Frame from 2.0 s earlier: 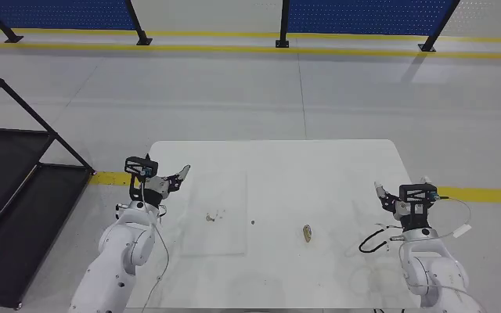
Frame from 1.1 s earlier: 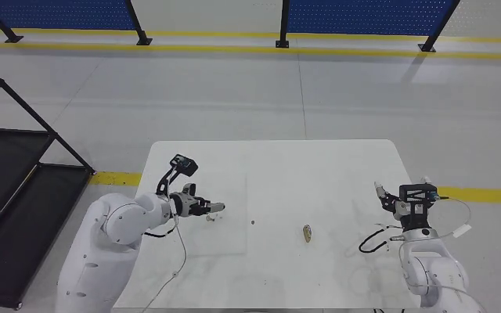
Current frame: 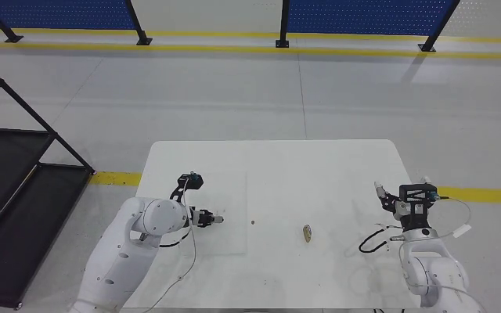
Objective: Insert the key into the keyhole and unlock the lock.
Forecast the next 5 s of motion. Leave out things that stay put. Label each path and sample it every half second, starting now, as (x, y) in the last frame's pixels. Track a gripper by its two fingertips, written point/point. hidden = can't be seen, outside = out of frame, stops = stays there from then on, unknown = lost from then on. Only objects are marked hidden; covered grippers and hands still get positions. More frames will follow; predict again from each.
small silver key: hidden hidden hidden (211, 216) (211, 208) (210, 203) (203, 210) stops
robot's left gripper: (191, 216)/(225, 220) (204, 217)/(214, 218) (207, 217)/(213, 218) (212, 217)/(212, 217) (207, 214)/(207, 214) (210, 200)/(210, 200) (202, 208)/(202, 208) stops
robot's right gripper: (372, 183)/(426, 180) (372, 183)/(426, 180) (372, 183)/(426, 180) (372, 183)/(426, 180) (372, 183)/(426, 180) (372, 183)/(426, 180) (372, 183)/(426, 180) (372, 183)/(426, 180) (359, 187)/(411, 178) (319, 214)/(366, 193) (298, 236)/(340, 215)

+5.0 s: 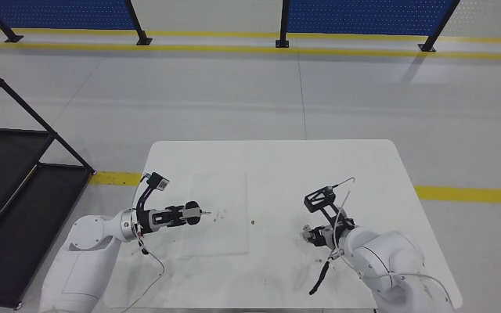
brass padlock: (307, 233) (307, 233) (307, 233) (307, 234) (307, 235) (306, 235) (303, 234) (296, 229) (293, 224) (292, 220) (292, 217)
robot's right gripper: (298, 236)/(340, 215) (294, 237)/(335, 216) (284, 237)/(323, 217) (283, 245)/(322, 224) (289, 248)/(325, 228) (296, 242)/(315, 232) (296, 240)/(311, 232) (299, 233)/(300, 232) (283, 224)/(284, 224) (285, 217)/(285, 217) (285, 217)/(285, 217)

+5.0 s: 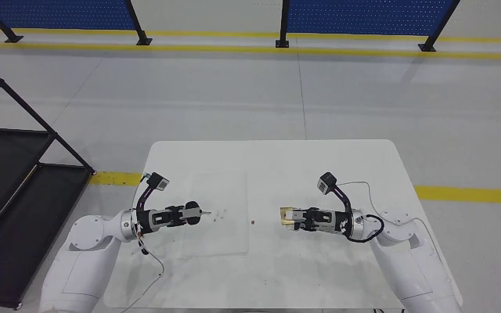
small silver key: (204, 213) (229, 220) (259, 218) (262, 219) (268, 218) (272, 215) (272, 216) (274, 214) (274, 215) (270, 213) (266, 210)
robot's left gripper: (202, 210)/(202, 210) (227, 217)/(227, 217) (257, 216)/(257, 216) (260, 216)/(260, 216) (267, 216)/(267, 216) (271, 213)/(271, 213) (270, 213)/(270, 213) (272, 212)/(272, 212) (272, 214)/(272, 214) (273, 213)/(273, 213) (262, 213)/(262, 213)

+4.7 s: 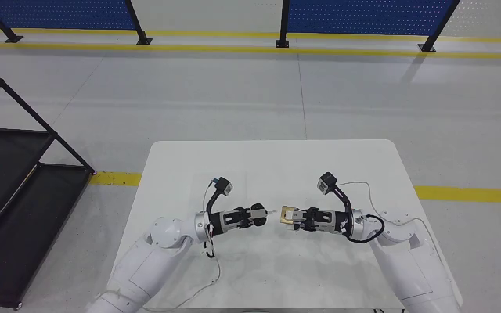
small silver key: (268, 212) (264, 209) (259, 206) (256, 205) (257, 207) (259, 209) (260, 209) (260, 210) (261, 210) (259, 219) (256, 230)
brass padlock: (292, 216) (292, 216) (292, 216) (292, 216) (292, 216) (292, 216) (292, 216) (292, 216) (292, 216) (289, 222) (285, 229)
robot's left gripper: (267, 212)/(267, 212) (262, 213)/(262, 213) (254, 205)/(254, 206) (254, 203)/(254, 204) (257, 205)/(257, 206) (257, 207)/(257, 208) (258, 207)/(258, 207) (257, 210)/(257, 210) (260, 212)/(260, 213) (258, 213)/(258, 213) (255, 232)/(255, 232)
robot's right gripper: (285, 217)/(285, 217) (285, 217)/(285, 217) (285, 217)/(285, 217) (285, 217)/(285, 217) (285, 217)/(285, 217) (285, 217)/(285, 217) (285, 217)/(285, 217) (285, 217)/(285, 217) (285, 217)/(285, 217) (284, 219)/(284, 220) (278, 232)/(278, 232)

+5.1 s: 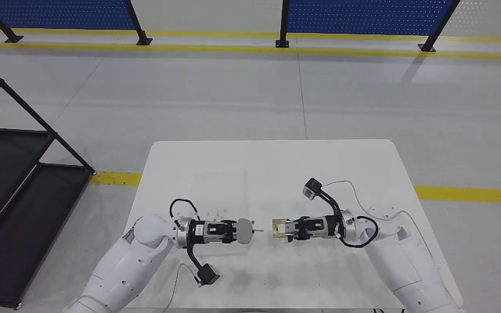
small silver key: (256, 231) (257, 231) (258, 231) (258, 232) (259, 232) (261, 232) (263, 233) (265, 233) (266, 231) stops
robot's left gripper: (254, 233)/(255, 233) (255, 233)/(255, 233) (257, 232)/(257, 232) (257, 233)/(257, 233) (257, 233)/(257, 233) (258, 233)/(258, 234) (261, 234)/(261, 234) (263, 233)/(263, 233) (265, 232)/(264, 233) (243, 206)/(250, 233) (235, 191)/(249, 237)
robot's right gripper: (277, 231)/(277, 231) (273, 231)/(273, 231) (272, 233)/(272, 233) (271, 233)/(271, 234) (270, 234)/(270, 234) (270, 235)/(270, 235) (269, 235)/(269, 235) (268, 236)/(268, 236) (268, 236)/(268, 236) (270, 232)/(270, 233) (270, 231)/(270, 232)

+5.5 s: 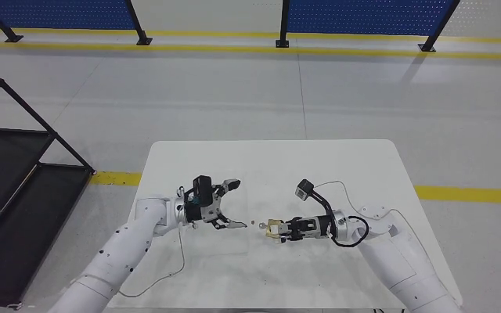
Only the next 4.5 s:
robot's left gripper: (238, 179)/(245, 228) (240, 176)/(247, 225) (240, 183)/(248, 201) (240, 206)/(244, 208) (240, 206)/(244, 208) (240, 206)/(244, 208) (245, 212)/(247, 211) (252, 223)/(251, 220) (260, 224)/(261, 223) (262, 227)/(263, 225)

